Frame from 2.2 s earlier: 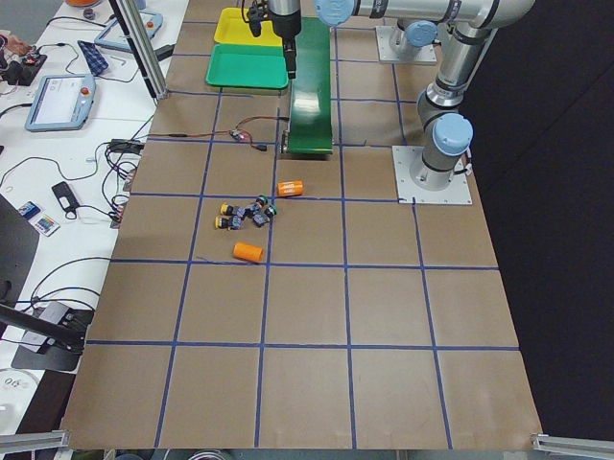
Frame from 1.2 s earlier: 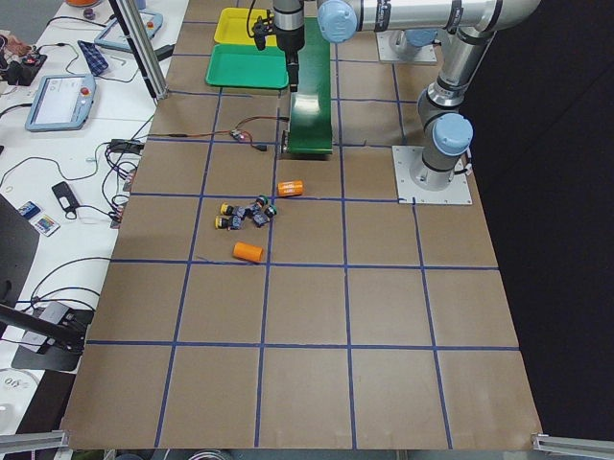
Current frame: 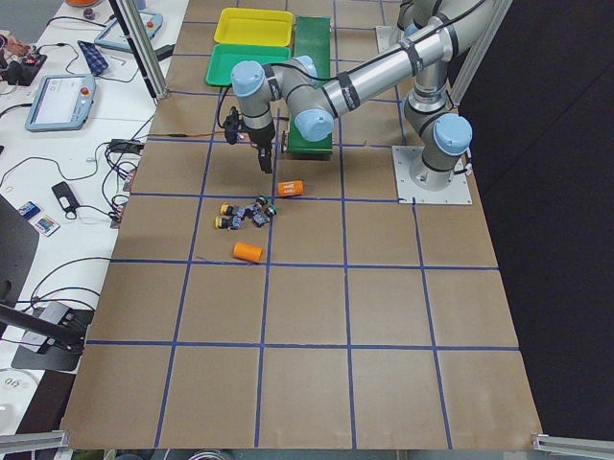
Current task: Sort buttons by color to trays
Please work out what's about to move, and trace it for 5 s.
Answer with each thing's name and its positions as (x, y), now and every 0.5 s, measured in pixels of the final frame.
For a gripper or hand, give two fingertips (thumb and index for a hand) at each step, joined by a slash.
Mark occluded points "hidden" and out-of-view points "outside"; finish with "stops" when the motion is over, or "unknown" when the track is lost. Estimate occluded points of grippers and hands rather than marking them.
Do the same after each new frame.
orange cylinder with white print: (290, 188) (290, 188) (290, 188) (289, 174) (287, 149) (298, 137) (310, 127) (312, 123) (314, 119) (314, 115) (314, 112)
human hand: (24, 51)/(31, 50) (24, 51)/(31, 50) (23, 51)/(30, 50) (22, 51)/(29, 50) (21, 51)/(26, 51) (22, 51)/(28, 50) (23, 51)/(30, 50) (23, 51)/(30, 50) (23, 51)/(30, 50) (16, 49)/(22, 47) (8, 47)/(12, 44)
robot's left gripper: (270, 171)/(270, 149) (278, 192)/(277, 171) (290, 200)/(288, 181) (284, 190)/(286, 178) (280, 153)/(288, 144) (296, 126)/(308, 122) (304, 128)/(316, 124) (298, 125)/(320, 118) (287, 127)/(309, 116) (265, 159)/(289, 147) (245, 214)/(269, 199)

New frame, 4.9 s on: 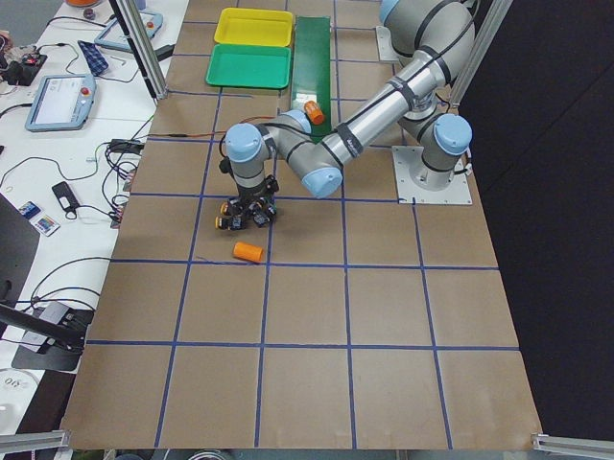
orange cylinder with white print: (314, 112) (314, 109) (314, 105) (314, 102) (314, 99) (314, 96) (314, 95) hidden hidden hidden hidden
plain orange cylinder: (248, 252) (248, 252) (248, 250) (252, 227) (256, 204) (278, 158) (299, 126) (307, 122) (310, 119) (311, 115) (311, 112)
human hand: (9, 47)/(12, 44) (6, 46)/(10, 43) (4, 45)/(8, 41) (12, 47)/(18, 45) (20, 49)/(27, 48) stops
robot's left gripper: (246, 208)/(271, 194) (242, 255)/(262, 235) (243, 263)/(258, 240) (244, 254)/(253, 241) (242, 220)/(251, 209) (272, 155)/(283, 147) (294, 120)/(307, 116) (301, 123)/(318, 118) (296, 119)/(318, 111) (287, 145)/(306, 129) (260, 188)/(282, 173)

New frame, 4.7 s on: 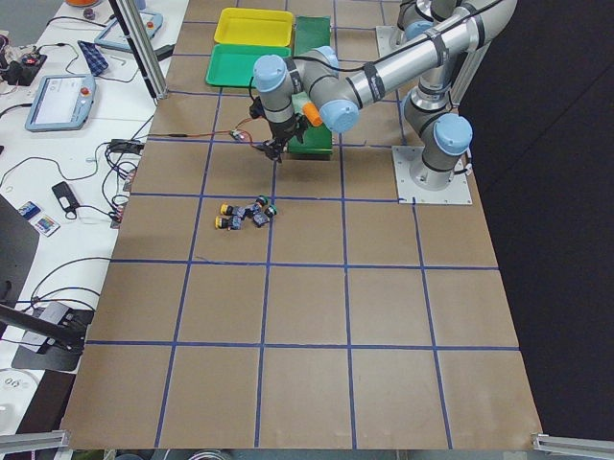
orange cylinder with white print: hidden hidden (315, 77) (314, 74) (314, 71) (314, 69) (314, 66) (314, 64) (314, 62) (313, 59) (313, 56)
plain orange cylinder: (312, 114) (311, 111) (311, 107) (311, 104) (312, 101) (312, 98) (312, 95) (312, 93) (312, 91) (312, 87) (312, 84)
robot's left gripper: (279, 163)/(299, 145) (253, 197)/(277, 185) (245, 210)/(271, 203) (244, 210)/(270, 206) (244, 204)/(270, 204) (247, 200)/(273, 201) (247, 203)/(273, 205) (248, 203)/(272, 203) (249, 203)/(272, 202) stops

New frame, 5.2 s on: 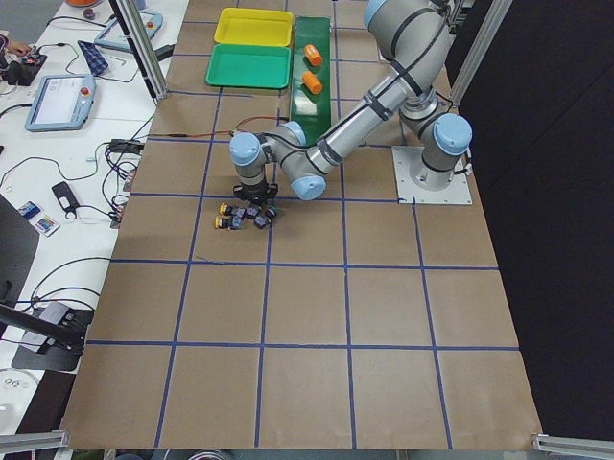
orange cylinder with white print: (313, 55) hidden hidden hidden hidden hidden (313, 38) (313, 37) (313, 34) (313, 31) (313, 29)
plain orange cylinder: (312, 82) (311, 80) (311, 77) (311, 74) (311, 71) (312, 69) hidden hidden (310, 59) (310, 57) (311, 55)
green push button: (254, 208) (269, 180) (283, 153) (297, 125) (303, 121) (309, 118) (311, 115) (310, 111) (310, 107) (310, 104) (310, 102)
robot's left gripper: (255, 203)/(266, 203) (253, 197)/(264, 196) (259, 164)/(269, 160) (288, 128)/(297, 122) (305, 120)/(313, 114) (299, 119)/(313, 107) (284, 135)/(297, 117) (278, 189)/(288, 167) (264, 211)/(278, 190) (260, 219)/(275, 199) (259, 221)/(275, 202)

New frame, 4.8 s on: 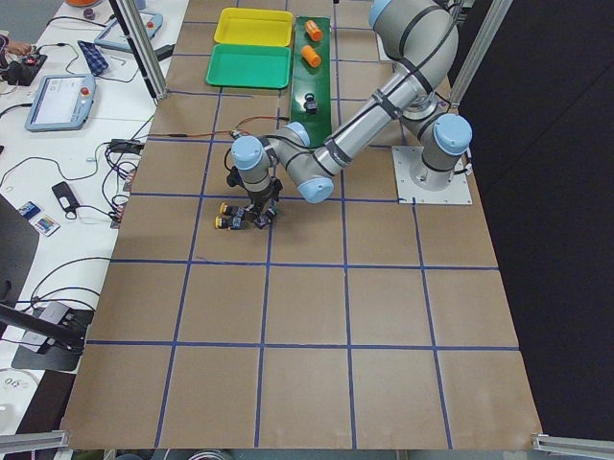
orange cylinder with white print: (313, 30) (313, 27) (313, 25) (313, 22) (313, 20) (313, 18) (311, 16) (310, 14) (309, 12) (307, 10) (302, 8)
plain orange cylinder: (311, 56) (311, 53) (311, 50) (311, 48) (311, 45) (311, 42) hidden hidden hidden hidden (311, 30)
green push button: (310, 103) (310, 100) (310, 97) (311, 94) (311, 91) (311, 88) hidden hidden hidden hidden hidden
green push button: (265, 218) (265, 218) (265, 218) (265, 218) (265, 217) (267, 213) (280, 165) (291, 123) (297, 122) (302, 120) hidden
robot's left gripper: (259, 220)/(276, 201) (258, 222)/(275, 204) (257, 223)/(274, 204) (256, 223)/(273, 205) (257, 226)/(274, 207) (262, 223)/(276, 207) (274, 188)/(284, 171) (293, 133)/(296, 118) (313, 125)/(313, 111) (299, 123)/(300, 106) (282, 136)/(285, 117)
robot's right gripper: (336, 6)/outside (336, 6)/outside (337, 6)/outside (338, 7)/outside (338, 7)/outside (338, 7)/outside (339, 7)/outside (338, 7)/outside (338, 7)/outside (332, 8)/outside (319, 5)/outside

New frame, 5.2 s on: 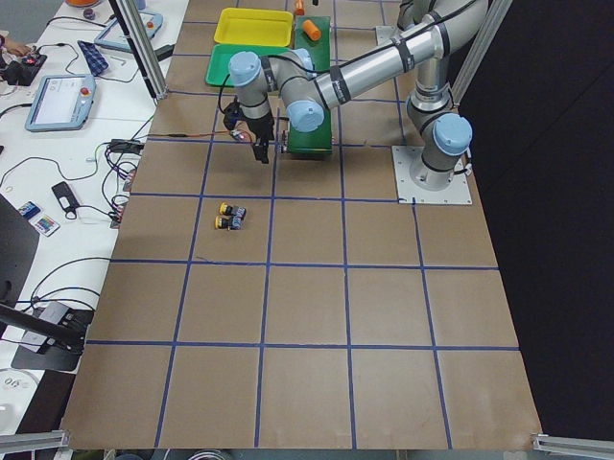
plain orange cylinder: (311, 30) (311, 27) hidden hidden hidden hidden hidden hidden hidden (308, 12) (307, 10)
green push button: hidden (311, 71) (311, 69) (311, 66) (312, 64) (312, 61) (312, 58) hidden hidden hidden hidden
green push button: hidden (304, 111) (304, 108) (305, 105) (305, 102) (305, 99) (305, 97) (305, 95) (305, 92) (305, 91) hidden
yellow push button: (228, 222) (228, 222) (228, 222) (228, 222) (228, 222) (228, 224) (227, 226) (246, 184) (265, 141) (281, 118) (293, 117)
robot's left gripper: (270, 158)/(274, 137) (236, 199)/(245, 176) (211, 214)/(223, 192) (206, 228)/(217, 206) (211, 238)/(222, 215) (215, 238)/(224, 216) (220, 233)/(224, 222) (225, 209)/(229, 198) (259, 141)/(260, 132) (289, 114)/(289, 106) (299, 122)/(300, 115)
robot's right gripper: (317, 7)/outside (311, 12)/(326, 4) (308, 19)/(326, 13) (300, 42)/(319, 37) (298, 53)/(317, 49) (298, 60)/(318, 56) (303, 64)/(322, 59) (307, 63)/(316, 60) (285, 48)/(294, 47) (262, 53)/(273, 51) (258, 39)/(279, 37)

